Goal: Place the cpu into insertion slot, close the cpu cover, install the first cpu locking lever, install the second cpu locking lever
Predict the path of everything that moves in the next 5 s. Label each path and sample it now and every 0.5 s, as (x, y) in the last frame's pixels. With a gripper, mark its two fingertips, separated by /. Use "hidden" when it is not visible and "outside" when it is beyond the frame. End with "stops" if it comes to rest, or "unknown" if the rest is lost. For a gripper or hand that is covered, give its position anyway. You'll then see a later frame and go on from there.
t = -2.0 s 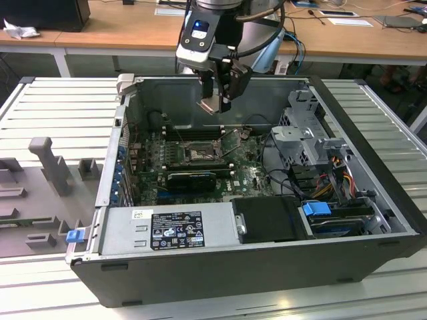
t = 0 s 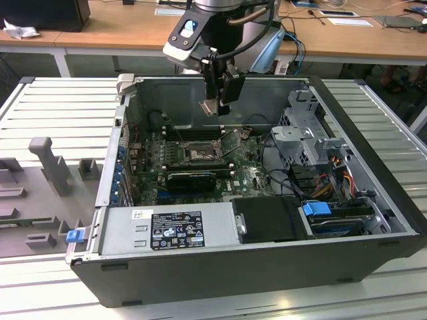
square silver CPU: (213, 107) (214, 107) (214, 107) (214, 109) (214, 112) (214, 114) (214, 116) (214, 117) (213, 118) (213, 120) (213, 123)
gripper: (222, 115)/(213, 101) (222, 115)/(213, 102) (222, 116)/(214, 102) (221, 119)/(214, 105) (220, 122)/(214, 108) (219, 123)/(214, 109) (219, 125)/(214, 110) (219, 126)/(214, 111) (219, 127)/(214, 113) (218, 129)/(214, 115) (218, 131)/(214, 117)

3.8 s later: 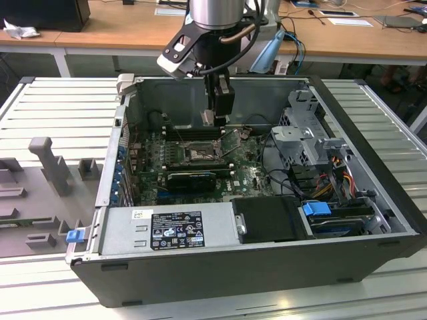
square silver CPU: (213, 117) (213, 119) (213, 122) (213, 126) (212, 130) (211, 134) (211, 137) (210, 139) (207, 141) (204, 142) (203, 145)
gripper: (219, 126)/(214, 112) (219, 128)/(214, 114) (218, 130)/(214, 116) (217, 133)/(214, 119) (216, 138)/(214, 124) (216, 143)/(213, 129) (215, 147)/(213, 133) (214, 148)/(212, 134) (209, 150)/(207, 136) (207, 150)/(205, 137) (204, 153)/(203, 140)

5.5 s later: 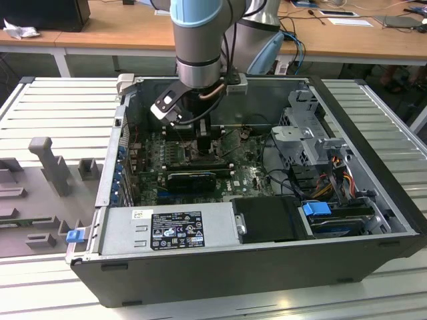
gripper: (203, 156)/(202, 142) (203, 157)/(202, 144) (203, 159)/(201, 145) (203, 159)/(201, 146) (203, 160)/(201, 144) (203, 158)/(201, 144) (203, 153)/(202, 148) (202, 150)/(202, 149) stops

